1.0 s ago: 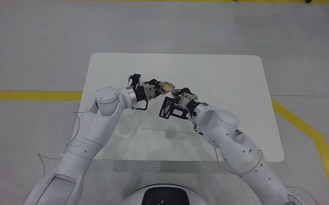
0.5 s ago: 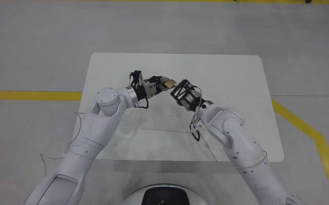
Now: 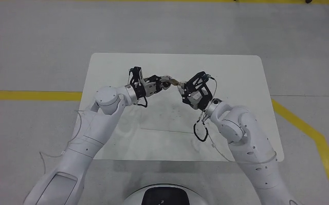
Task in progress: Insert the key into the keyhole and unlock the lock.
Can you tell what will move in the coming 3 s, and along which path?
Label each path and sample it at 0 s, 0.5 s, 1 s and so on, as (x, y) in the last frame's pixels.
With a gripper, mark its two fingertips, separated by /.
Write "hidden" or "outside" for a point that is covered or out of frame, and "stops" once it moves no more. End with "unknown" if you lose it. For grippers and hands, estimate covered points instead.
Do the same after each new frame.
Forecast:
brass padlock: (172, 81) (174, 79) (171, 99) (171, 109) (170, 113) stops
small key: (180, 85) (182, 84) (176, 106) (176, 114) (176, 117) stops
left gripper: (170, 78)/(169, 84) (168, 79)/(167, 84) (167, 94)/(166, 98) (169, 103)/(166, 108) (162, 95)/(154, 110) (122, 80)/(125, 97) (98, 83)/(99, 100)
right gripper: (179, 86)/(181, 84) (182, 85)/(184, 82) (179, 85)/(200, 74) (179, 85)/(200, 74) (179, 85)/(200, 74) (184, 81)/(207, 71) (204, 65)/(232, 59)

